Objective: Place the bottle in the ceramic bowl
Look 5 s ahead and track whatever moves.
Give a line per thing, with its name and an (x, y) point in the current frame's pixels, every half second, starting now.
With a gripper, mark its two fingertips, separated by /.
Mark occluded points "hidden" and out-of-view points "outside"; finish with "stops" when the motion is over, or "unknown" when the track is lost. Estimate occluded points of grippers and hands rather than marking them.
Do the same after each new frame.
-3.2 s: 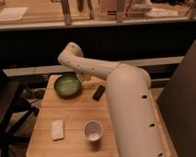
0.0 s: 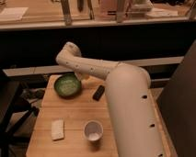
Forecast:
small translucent bottle: (83, 77) (83, 77) (81, 77) (75, 79) (70, 81) (67, 83) (67, 83) (68, 83) stops
robot's right gripper: (87, 76)/(86, 75) (87, 76)/(86, 75) (85, 76)/(84, 75) (78, 79)/(77, 78) (72, 82)/(71, 81) (68, 85)/(67, 84) (69, 87)/(64, 84) (68, 86)/(65, 84) (70, 85)/(66, 83) (71, 85)/(66, 82) (72, 85)/(66, 82)

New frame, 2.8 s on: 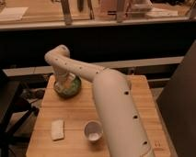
small translucent bottle: (67, 84) (68, 83) (68, 83) (68, 82) (69, 82) (69, 82) (69, 81) (70, 81) stops
robot's right gripper: (66, 87)/(64, 86) (69, 86)/(65, 84) (71, 86)/(66, 83) (70, 85)/(67, 83) (72, 85)/(67, 82) (74, 86)/(65, 80) (74, 85)/(66, 80) (75, 85)/(66, 79) (76, 85)/(66, 79) stops

